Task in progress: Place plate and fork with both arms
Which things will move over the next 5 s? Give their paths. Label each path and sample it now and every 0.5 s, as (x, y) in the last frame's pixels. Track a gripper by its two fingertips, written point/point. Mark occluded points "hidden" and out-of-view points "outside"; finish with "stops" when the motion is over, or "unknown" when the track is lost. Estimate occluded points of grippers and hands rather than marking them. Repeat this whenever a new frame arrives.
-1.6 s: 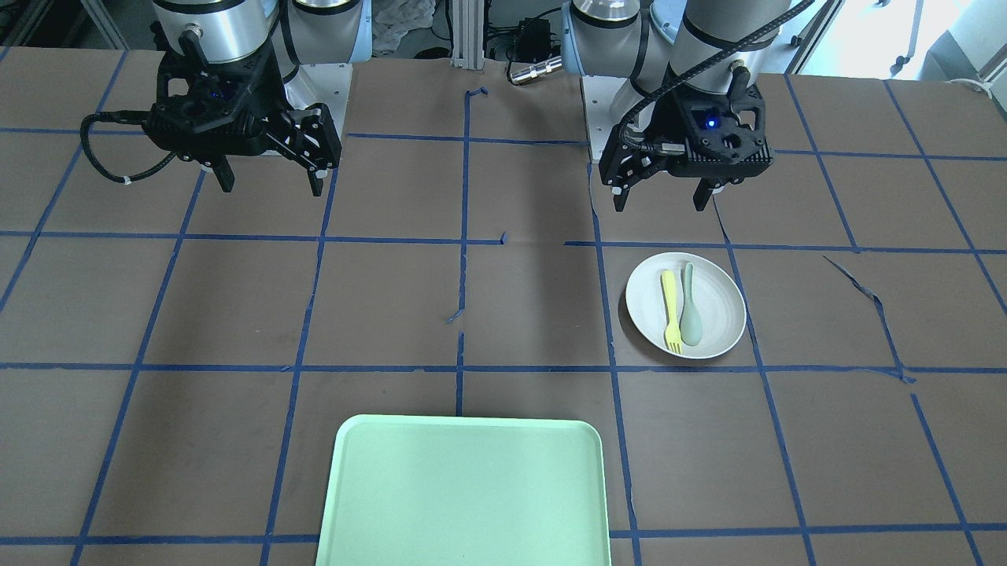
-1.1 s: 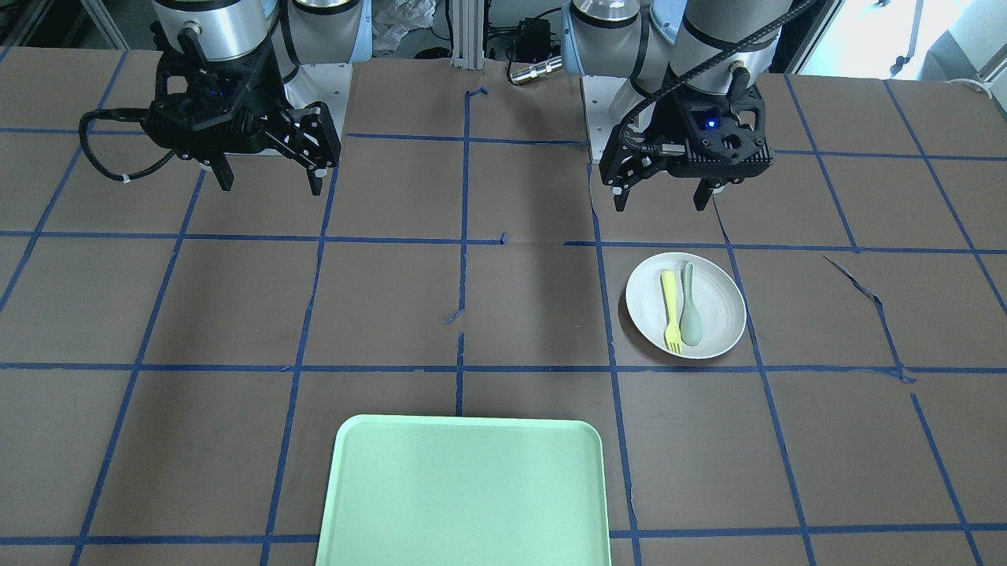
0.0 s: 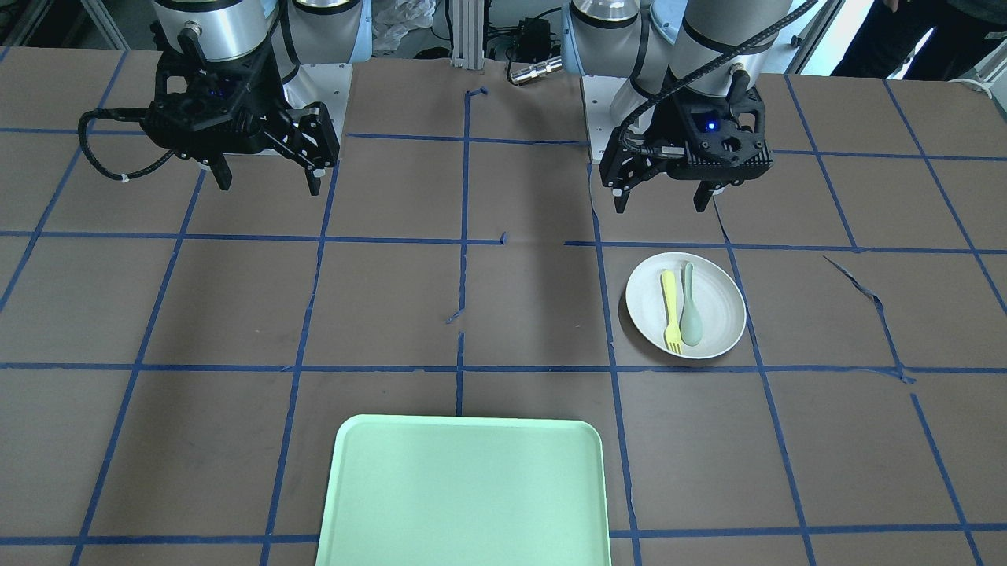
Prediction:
white round plate: (686, 305) (686, 305) (686, 305) (686, 305) (686, 305) (687, 306) (690, 307) (692, 309) (694, 314) (693, 326) (662, 361)
yellow plastic fork: (672, 310) (672, 310) (672, 310) (672, 310) (672, 310) (673, 310) (675, 312) (677, 313) (678, 319) (677, 332) (646, 368)
pale green spoon: (689, 305) (689, 305) (689, 305) (689, 305) (689, 305) (690, 305) (693, 306) (697, 307) (698, 312) (697, 324) (668, 357)
robot's left gripper: (693, 208)/(621, 209) (693, 209)/(620, 210) (693, 216)/(621, 218) (750, 255)/(681, 257) (786, 289)/(730, 290) (776, 302)/(738, 302) (756, 301)/(724, 300) (738, 302)/(735, 302) (755, 305)/(752, 305) (765, 311)/(763, 311) (717, 347)/(715, 346)

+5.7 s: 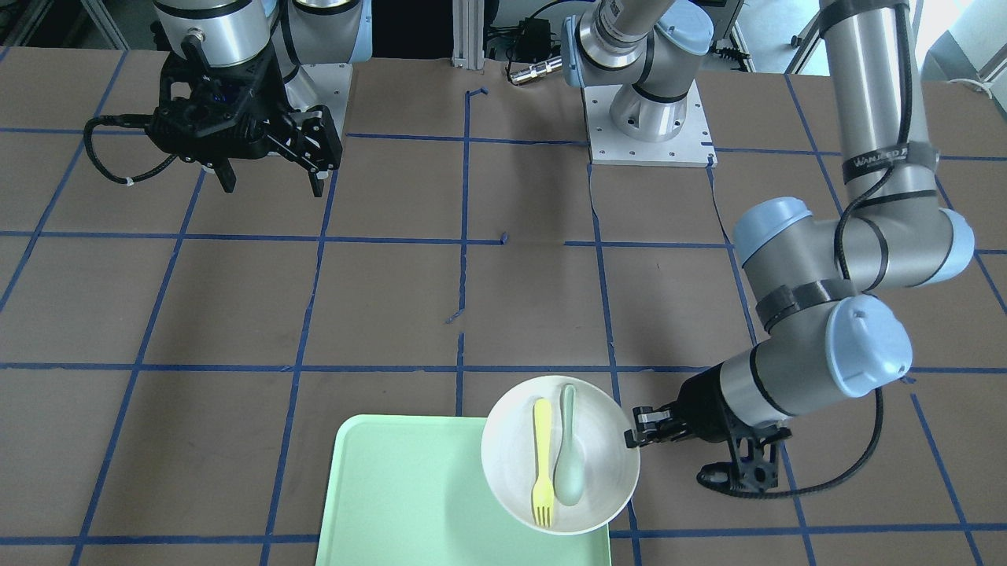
white round plate: (560, 454) (504, 485) (453, 513) stops
yellow plastic fork: (543, 462) (488, 493) (437, 522) stops
pale green spoon: (568, 447) (515, 479) (465, 510) stops
robot's left gripper: (630, 439)/(628, 439) (560, 489)/(557, 489) (523, 504)/(521, 505) (517, 504)/(515, 505) (525, 505)/(505, 506) (590, 471)/(532, 472) (678, 343)/(607, 344) (700, 244)/(627, 244) (692, 213)/(620, 213) stops
robot's right gripper: (318, 194)/(237, 190) (318, 194)/(237, 190) (318, 194)/(237, 190) (317, 194)/(237, 189) (317, 194)/(237, 189) (317, 194)/(237, 189) (317, 194)/(236, 189) (317, 193)/(236, 189) (317, 193)/(237, 189) (319, 215)/(238, 211) (342, 307)/(264, 307)

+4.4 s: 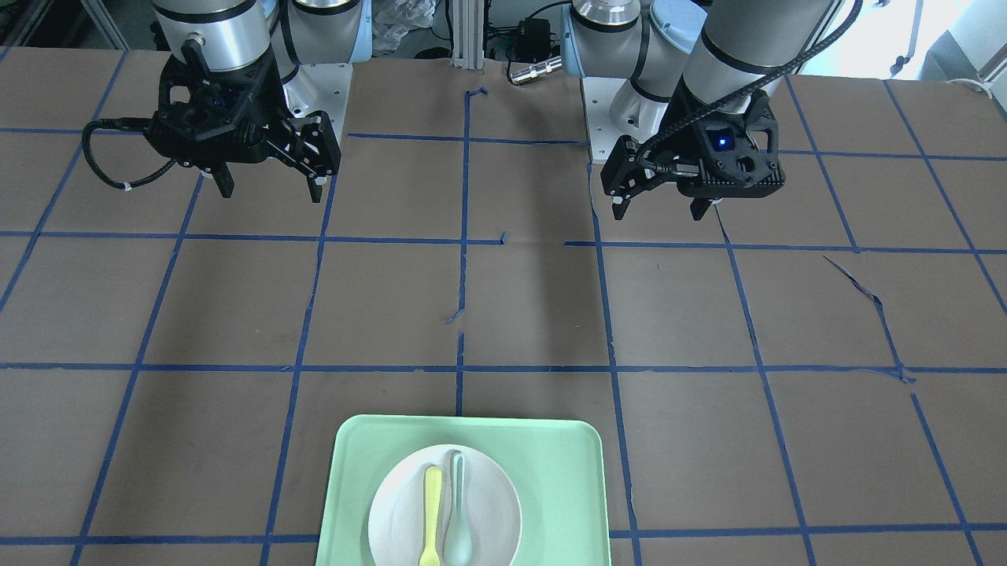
robot's right gripper: (317, 203)/(236, 198) (335, 278)/(257, 277) (357, 403)/(277, 410) (406, 471)/(333, 480) (462, 509)/(399, 510) (460, 512)/(414, 514) (454, 513)/(418, 515) (451, 517)/(417, 520) (446, 517)/(414, 519) (440, 516)/(422, 517) (435, 517)/(423, 517)

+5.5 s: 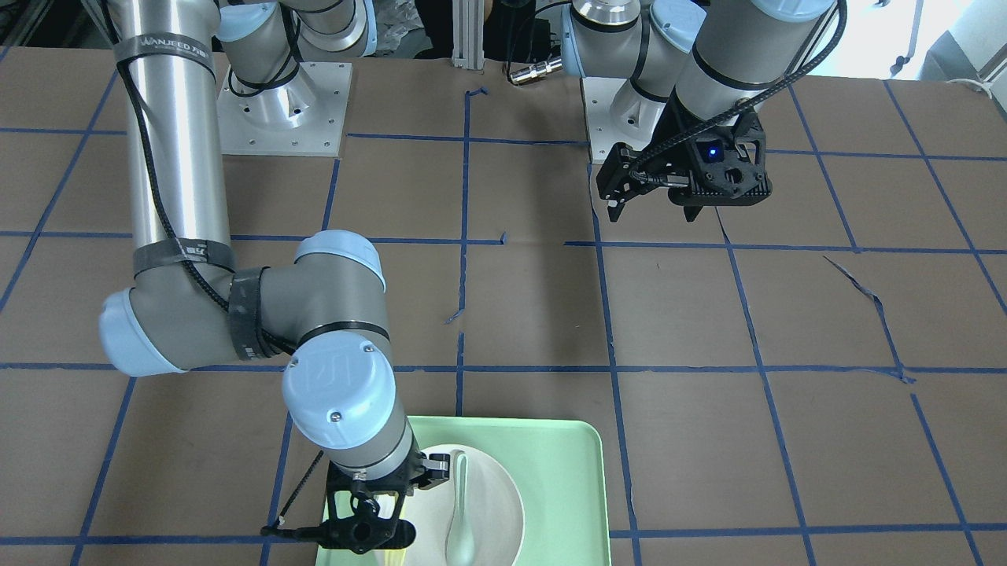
yellow plastic fork: (398, 522) (380, 517) (361, 513) (350, 509) (359, 508) stops
robot's left gripper: (683, 216)/(614, 217) (683, 215)/(613, 215) (682, 215)/(613, 215) (683, 215)/(613, 215) (682, 215)/(613, 215) (683, 215)/(614, 215) (685, 215)/(615, 215) (685, 213)/(615, 213) (686, 212)/(616, 213) (693, 209)/(620, 208) (697, 186)/(624, 183)
robot's right gripper: (412, 489)/(398, 489) (351, 482)/(338, 482) (349, 494)/(337, 493) (362, 498)/(350, 498) (374, 494)/(357, 493) (392, 478)/(328, 480) (361, 391)/(289, 391) (339, 273)/(263, 271) (298, 222)/(213, 215) (294, 211)/(209, 203) (316, 205)/(234, 201)

